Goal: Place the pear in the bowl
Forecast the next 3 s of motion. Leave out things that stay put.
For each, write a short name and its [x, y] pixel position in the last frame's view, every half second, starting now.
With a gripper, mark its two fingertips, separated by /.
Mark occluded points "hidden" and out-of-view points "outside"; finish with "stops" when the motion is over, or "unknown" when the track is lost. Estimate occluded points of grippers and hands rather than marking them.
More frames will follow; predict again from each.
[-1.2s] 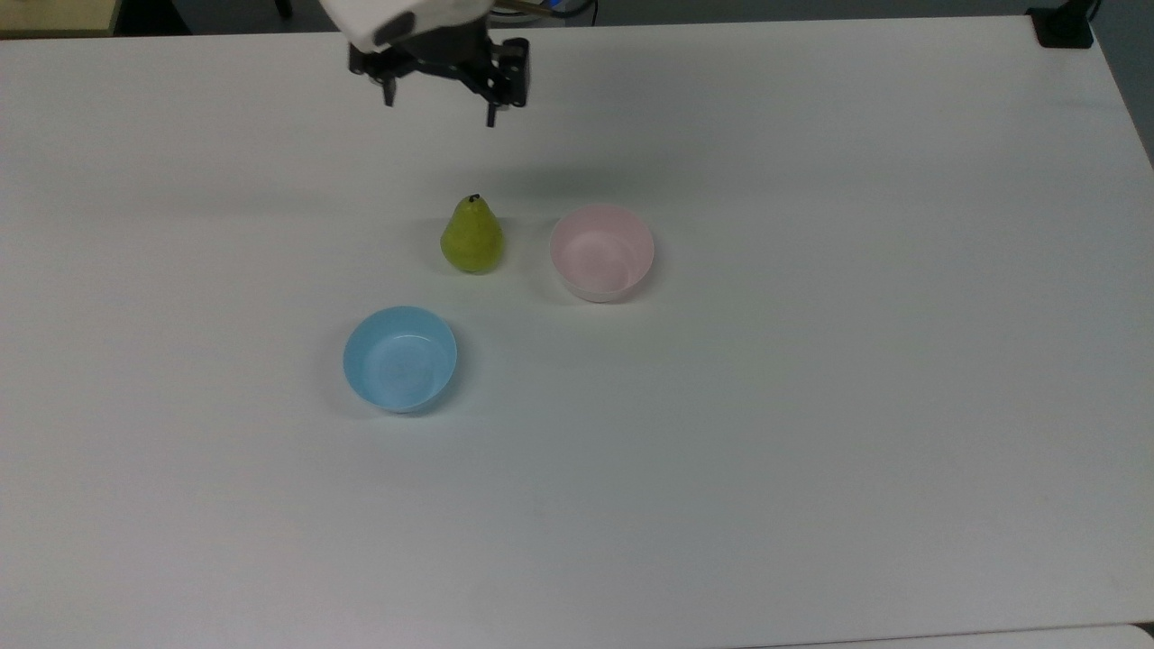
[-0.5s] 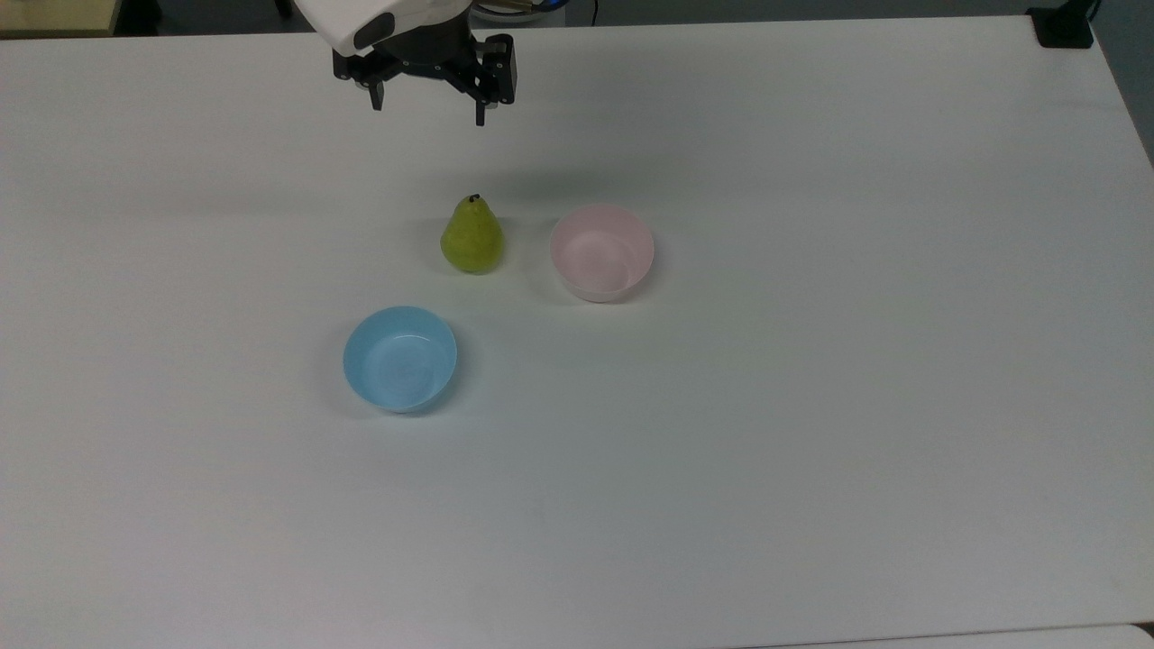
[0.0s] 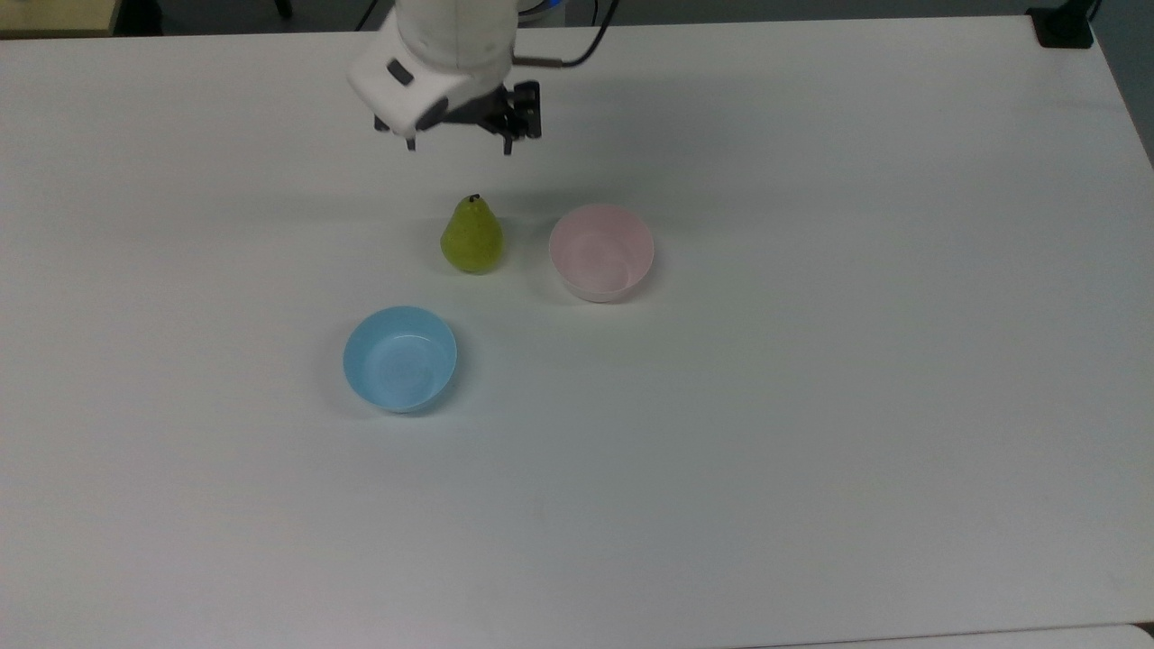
green pear: [472, 236] [472, 236] [480, 234] [480, 229] [532, 219] [596, 237] [600, 254]
gripper: [418, 143]/[505, 147] [441, 220]/[518, 216] [457, 240]/[516, 234] [452, 239]/[507, 230] [507, 228]/[566, 218] [574, 247]/[629, 237] [567, 252]/[641, 238]

